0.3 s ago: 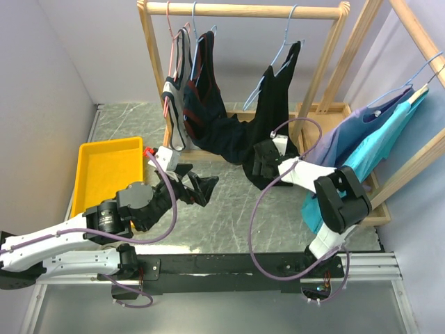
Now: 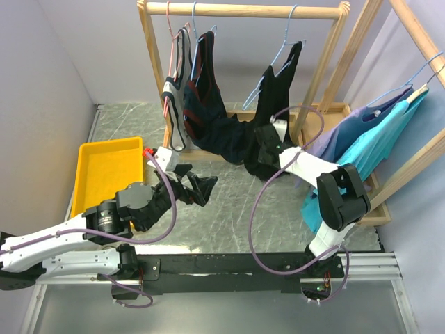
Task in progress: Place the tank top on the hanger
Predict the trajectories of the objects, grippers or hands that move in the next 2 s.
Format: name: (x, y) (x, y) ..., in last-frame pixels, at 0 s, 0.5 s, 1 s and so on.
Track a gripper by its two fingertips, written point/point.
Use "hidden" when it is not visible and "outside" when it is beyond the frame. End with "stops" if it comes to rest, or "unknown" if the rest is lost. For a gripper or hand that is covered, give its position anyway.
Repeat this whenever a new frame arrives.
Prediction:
black tank top: (270, 122) (270, 116) (270, 110) stops
robot's left gripper: (192, 166)/(217, 177) (191, 166)/(215, 177) (192, 167)/(216, 178) (192, 178)/(216, 186) (194, 199)/(218, 205)
robot's right gripper: (269, 158)/(269, 158) (272, 104)/(272, 104) (259, 135)/(277, 139) (225, 165)/(247, 165) (231, 197)/(254, 194)

